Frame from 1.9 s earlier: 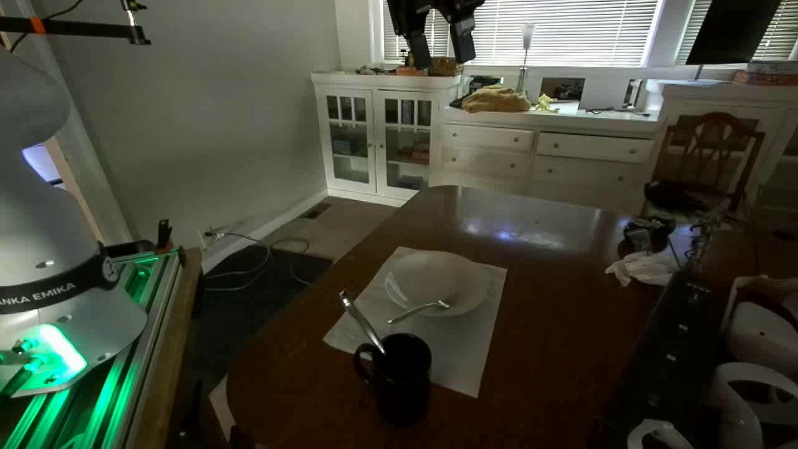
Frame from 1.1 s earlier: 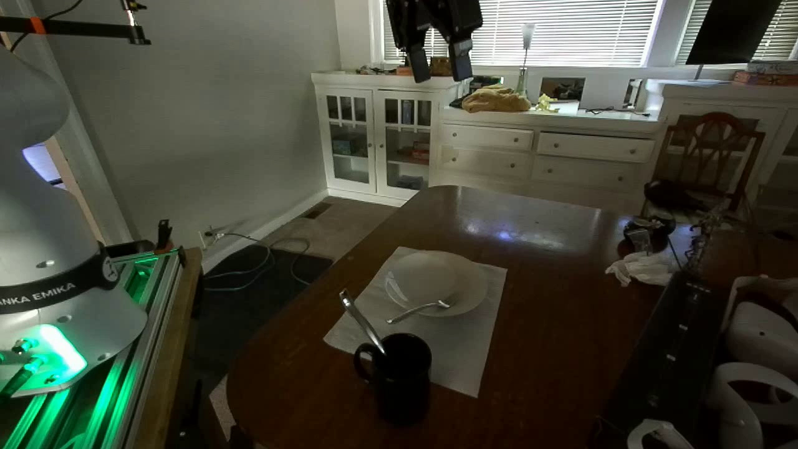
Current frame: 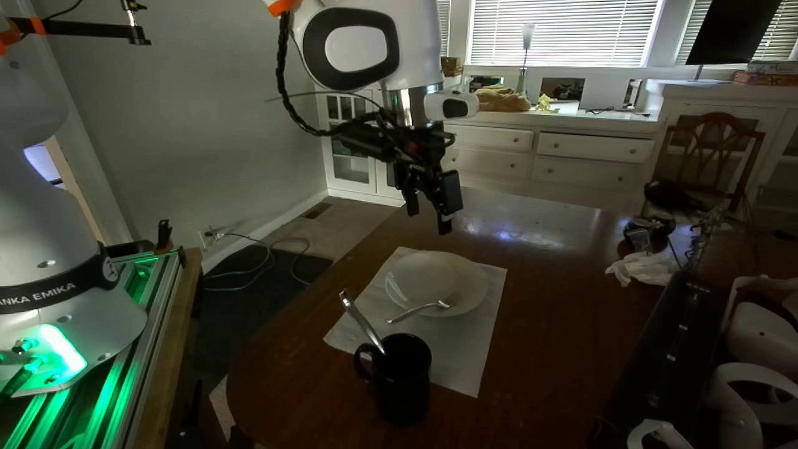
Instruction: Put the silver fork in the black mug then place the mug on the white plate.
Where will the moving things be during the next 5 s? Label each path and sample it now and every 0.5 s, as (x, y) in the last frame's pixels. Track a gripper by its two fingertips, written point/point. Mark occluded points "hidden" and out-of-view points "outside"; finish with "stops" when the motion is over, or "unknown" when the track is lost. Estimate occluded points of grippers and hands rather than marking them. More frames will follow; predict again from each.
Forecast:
silver fork: (420, 309) (420, 309) (420, 309) (420, 309) (420, 309) (420, 309) (420, 309) (420, 309) (423, 308) (426, 307) (429, 284)
gripper: (445, 232)/(415, 216) (447, 238)/(418, 222) (434, 261)/(406, 243) (422, 292)/(397, 270) (412, 308)/(397, 291) (408, 316)/(394, 300) (404, 320)/(393, 307) (405, 323)/(395, 311) (407, 326)/(399, 317) (411, 323)/(406, 319) (415, 301)/(410, 297)

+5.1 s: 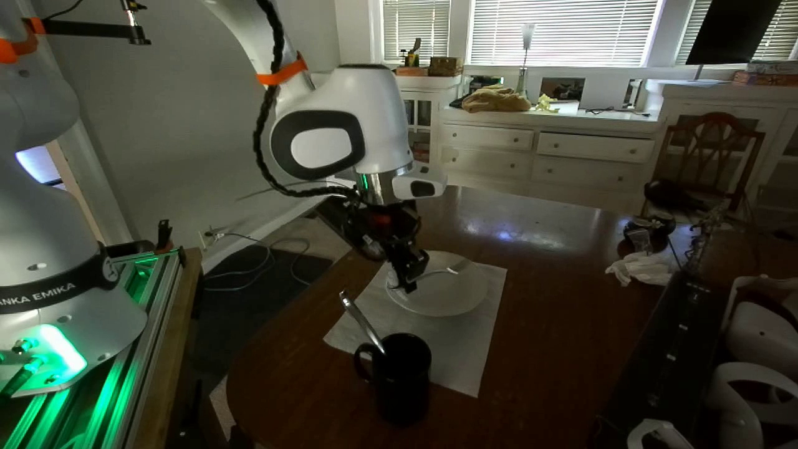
silver fork: (430, 274) (410, 242) (362, 237) (314, 286) (295, 330) (320, 356) (358, 361) (380, 365) (379, 369) (380, 373) (383, 377)
gripper: (411, 290)/(406, 286) (391, 255)/(385, 251) (336, 251)/(329, 246) (275, 299)/(267, 293) (251, 347)/(242, 339) (292, 377)/(281, 369) (342, 380)/(331, 372) (363, 377)/(351, 371) (363, 380)/(352, 374) (368, 383)/(357, 377) (374, 386)/(364, 380)

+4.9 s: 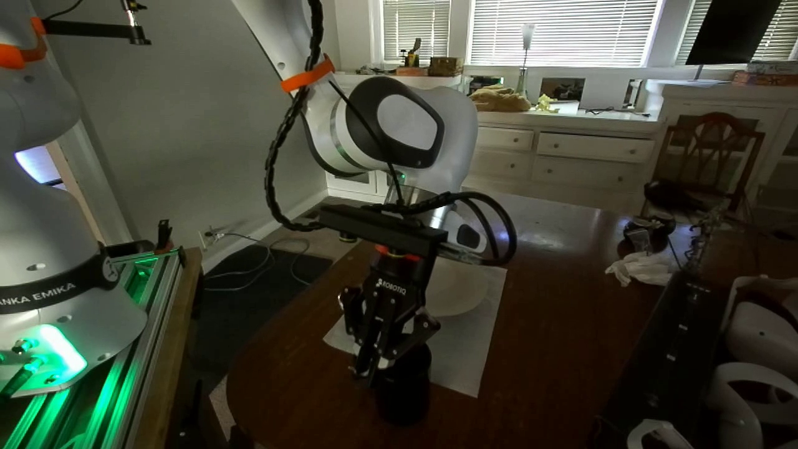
gripper: (372, 386)/(361, 380) (374, 388)/(363, 382) (378, 389)/(362, 380) (413, 381)/(365, 358) (433, 295)/(384, 273) (367, 234)/(353, 221) (303, 243)/(320, 227) (296, 248)/(317, 232) (317, 259)/(343, 241) (308, 290)/(339, 273) (311, 316)/(343, 296)

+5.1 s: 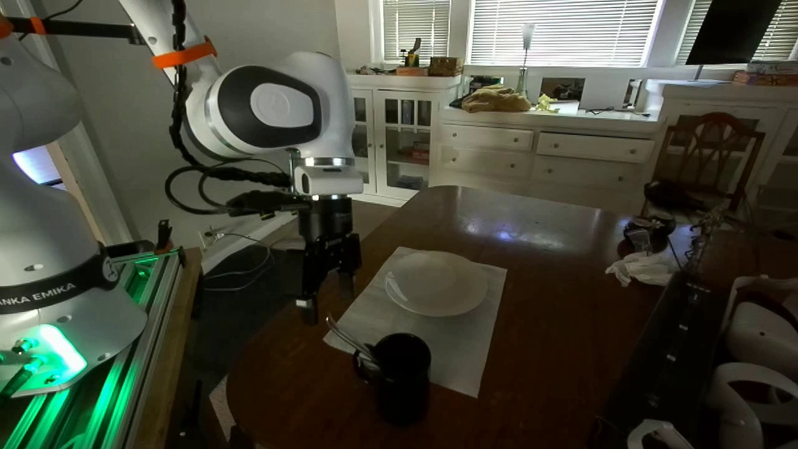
gripper: (314, 322)/(346, 300) (320, 344)/(352, 316) (331, 342)/(360, 315) (336, 347)/(359, 325) (338, 352)/(356, 335) (351, 348)/(367, 331) (353, 351)/(367, 335) (356, 358)/(370, 342) (365, 364)/(374, 352) (376, 366)/(381, 358) (375, 368)/(379, 361)

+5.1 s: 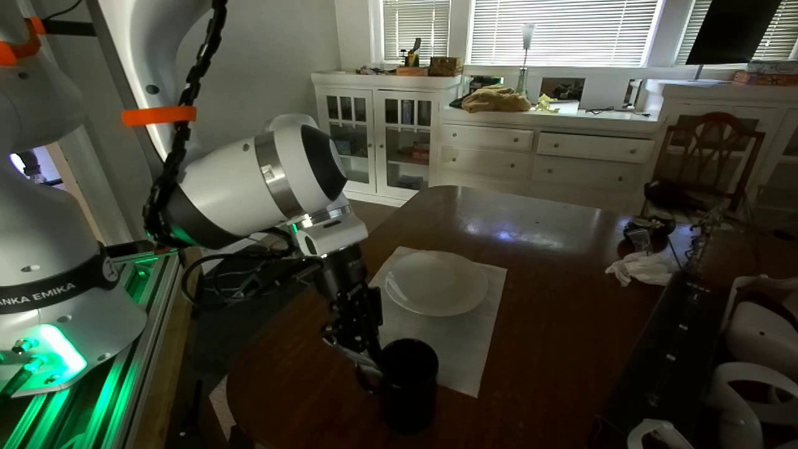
silver fork: (383, 375) (404, 338) (431, 251) (437, 212) (435, 217) (436, 226) (439, 232) (438, 242) (439, 250) stops
black mug: (403, 383) (423, 349) (444, 262) (446, 222) (442, 228) (443, 237) (447, 243) (445, 253) (444, 260) stops
silver knife: (370, 364) (394, 328) (423, 242) (431, 203) (428, 210) (430, 219) (434, 226) (433, 237) (435, 245) stops
gripper: (374, 369)/(379, 361) (392, 339)/(395, 332) (418, 258)/(417, 255) (427, 219)/(423, 217) (424, 225)/(420, 223) (424, 239)/(420, 237) (432, 239)/(428, 237) (429, 254)/(425, 252) (429, 261)/(424, 259) stops

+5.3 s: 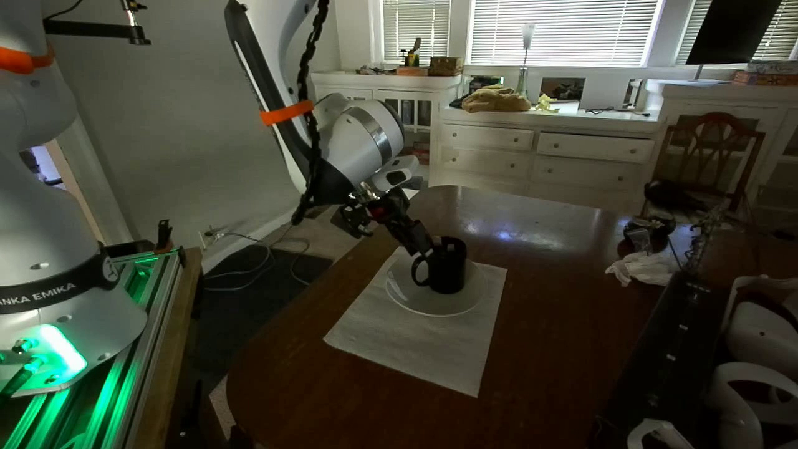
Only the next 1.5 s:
gripper: (434, 262)/(415, 254) (419, 242)/(402, 231) (383, 258)/(378, 238) (377, 223)/(373, 206)

